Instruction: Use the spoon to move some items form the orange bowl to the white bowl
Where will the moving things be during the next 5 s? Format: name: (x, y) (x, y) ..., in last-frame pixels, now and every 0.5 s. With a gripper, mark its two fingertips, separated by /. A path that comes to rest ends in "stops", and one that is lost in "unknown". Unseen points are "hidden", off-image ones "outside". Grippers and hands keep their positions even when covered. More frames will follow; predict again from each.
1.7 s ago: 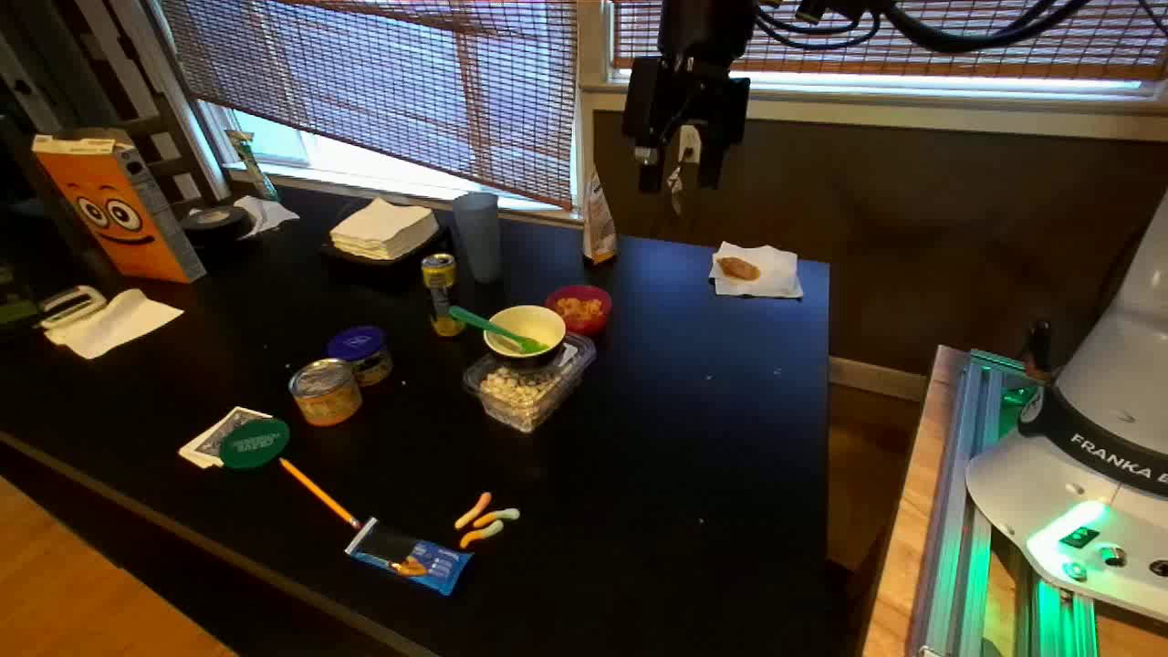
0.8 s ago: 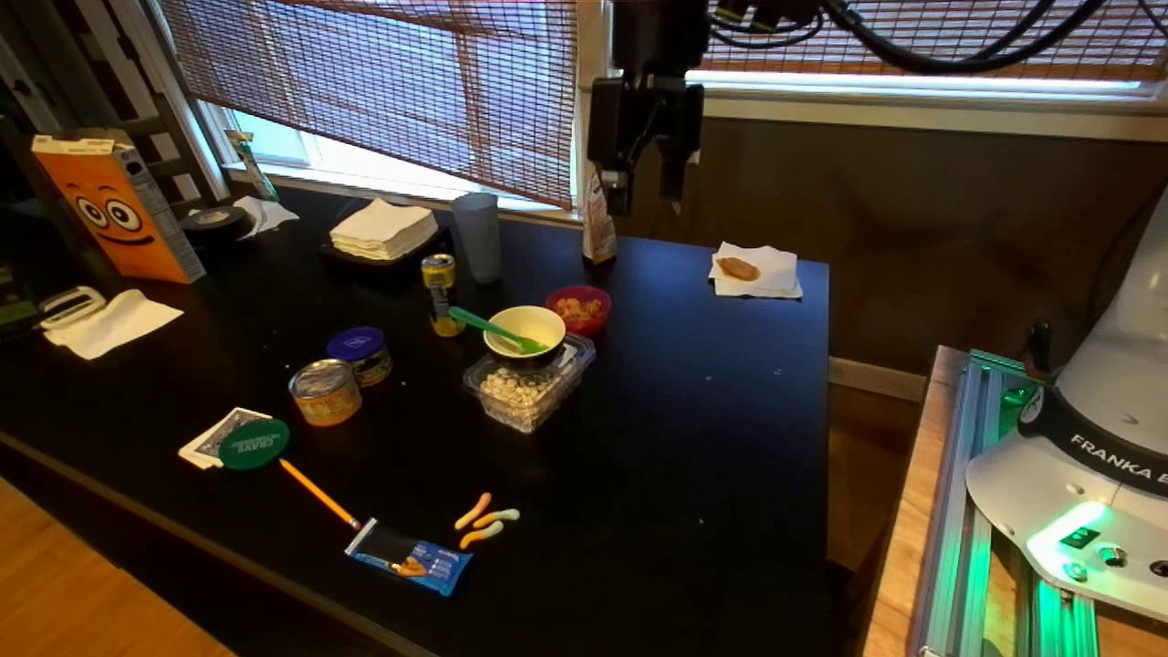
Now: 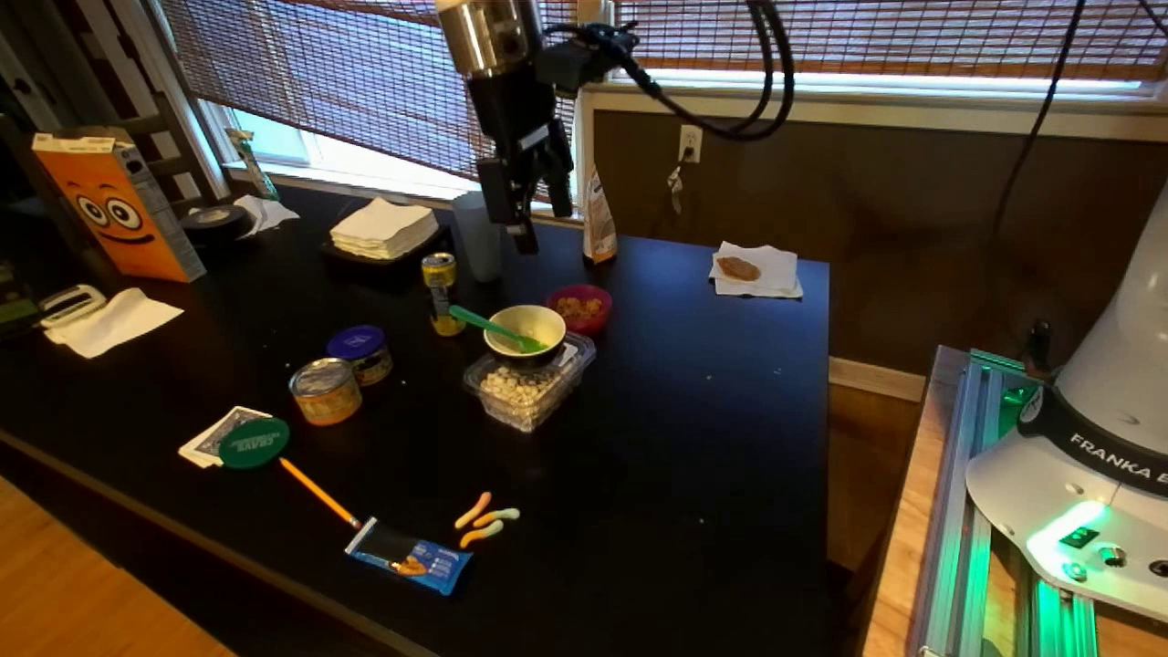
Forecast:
green plastic spoon: (498, 330) (498, 330) (498, 330) (498, 330) (498, 330) (498, 330) (498, 330) (498, 330) (500, 330) (502, 301) (504, 267)
gripper: (564, 216)/(532, 250) (537, 252)/(509, 286) (525, 265)/(500, 300) (526, 267)/(501, 302) (521, 293)/(498, 328) (514, 304)/(500, 330) (512, 311)/(501, 332) (512, 322)/(505, 337) (510, 332)/(507, 339) (494, 312)/(491, 318) (481, 254)/(476, 260)

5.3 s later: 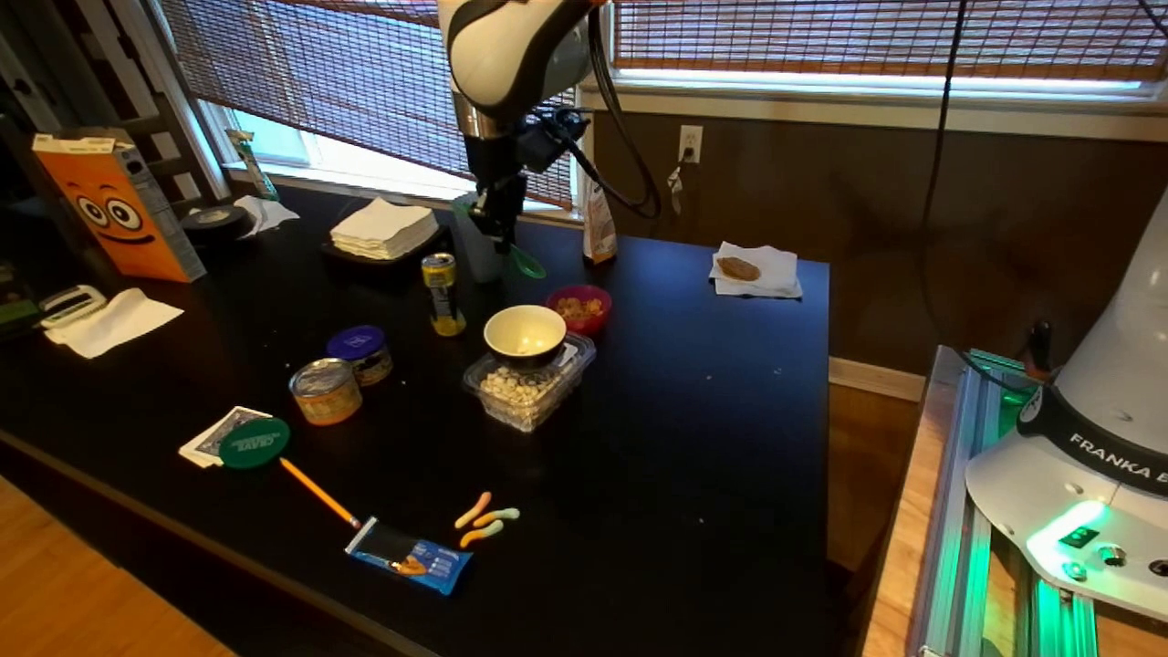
green plastic spoon: (506, 245) (544, 250) (546, 252) (544, 260) (543, 268) (543, 275) (547, 280) (549, 283) (551, 286) (556, 290) (561, 293)
gripper: (508, 246)/(504, 251) (546, 249)/(541, 254) (547, 252)/(543, 256) (545, 265)/(540, 270) (546, 270)/(541, 273) (542, 271)/(536, 274) (546, 274)/(541, 277) (548, 278)/(543, 281) (551, 283)/(546, 287) (557, 289)/(552, 292) (563, 292)/(557, 296)

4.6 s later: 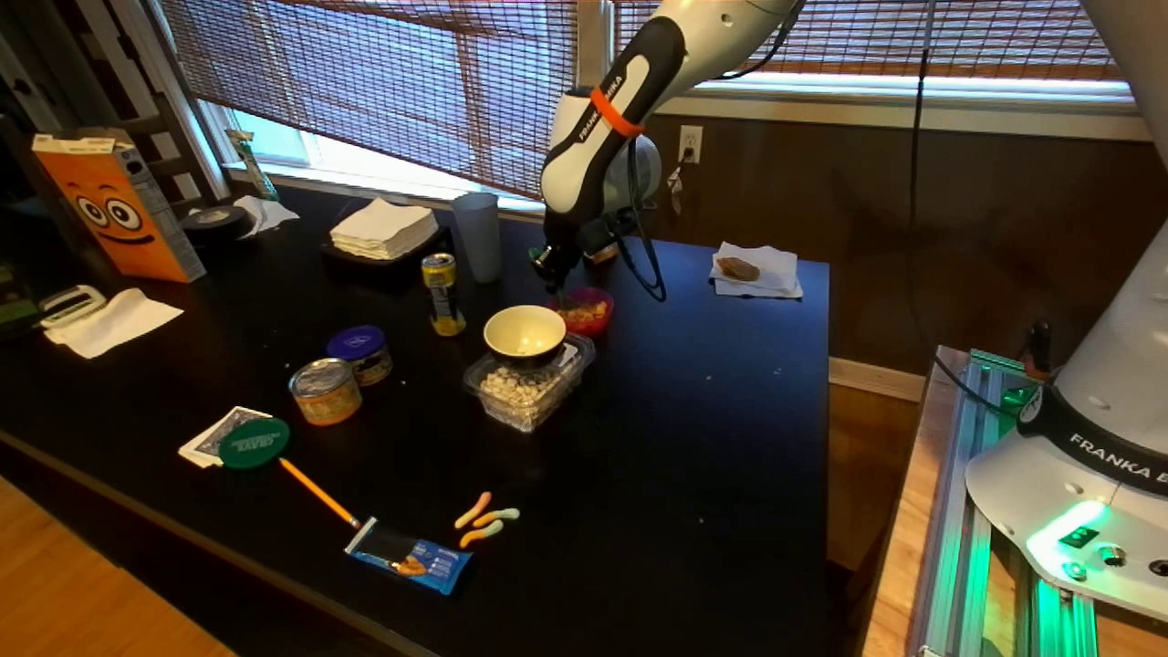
green plastic spoon: (557, 290) (562, 293) (567, 296) (574, 299) (582, 301) (586, 299) (589, 300) (593, 301) stops
red-orange bowl of cereal: (582, 312) (587, 314) (593, 315) (600, 317) (607, 319) (608, 321) (609, 321) (610, 321) (613, 322) (621, 327) (624, 328)
small cereal piece: (584, 314) (590, 314) (596, 314) (604, 315) (610, 318) (613, 321) (615, 320) (617, 319) (620, 320) stops
gripper: (558, 289)/(553, 293) (563, 292)/(558, 296) (567, 295)/(562, 298) (574, 297)/(570, 301) (580, 299)/(576, 303) (585, 297)/(580, 301) (587, 299)/(583, 303) (590, 299)/(586, 303) (593, 302)/(589, 306) stops

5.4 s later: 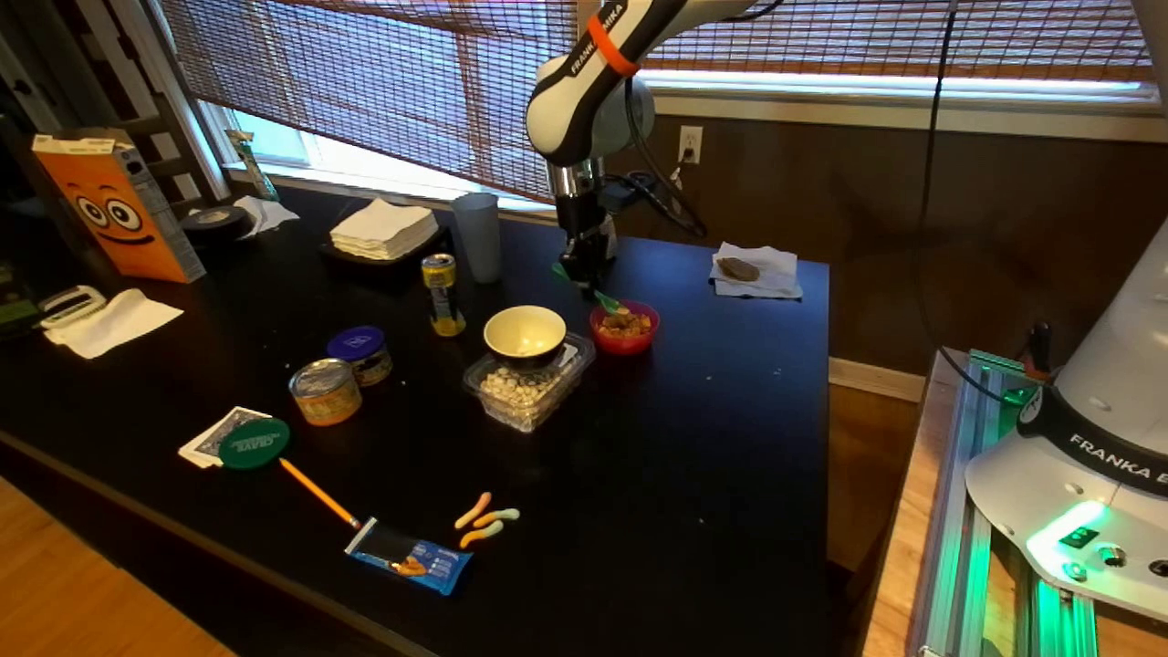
green plastic spoon: (595, 294) (576, 278) (547, 282) (522, 284) (506, 281) (499, 279) (504, 268) (510, 263) (548, 262) (587, 261) (605, 281)
small cereal piece: (624, 312) (607, 297) (579, 304) (552, 309) (528, 305) (518, 305) hidden hidden hidden hidden hidden
gripper: (596, 295)/(592, 299) (579, 280)/(575, 283) (553, 291)/(547, 293) (525, 290)/(518, 290) (505, 284)/(497, 283) (497, 285)/(490, 282) (502, 275)/(497, 268) (506, 263)/(500, 259) (537, 248)/(531, 247) (588, 261)/(582, 264) (605, 284)/(600, 286)

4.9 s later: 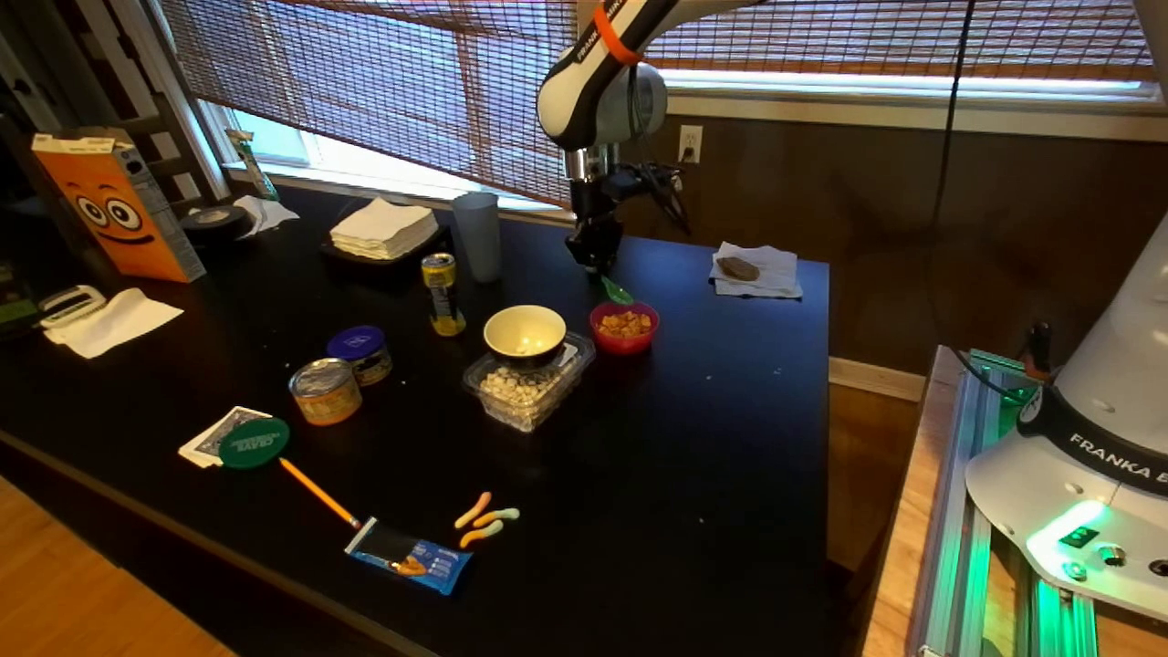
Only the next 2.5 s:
green plastic spoon: (604, 279) (608, 295) (610, 308) (562, 308) stops
gripper: (604, 281)/(599, 284) (607, 293)/(602, 296) (609, 301)/(602, 305) (613, 285)/(590, 297) (614, 255)/(584, 270) (608, 246)/(578, 262)

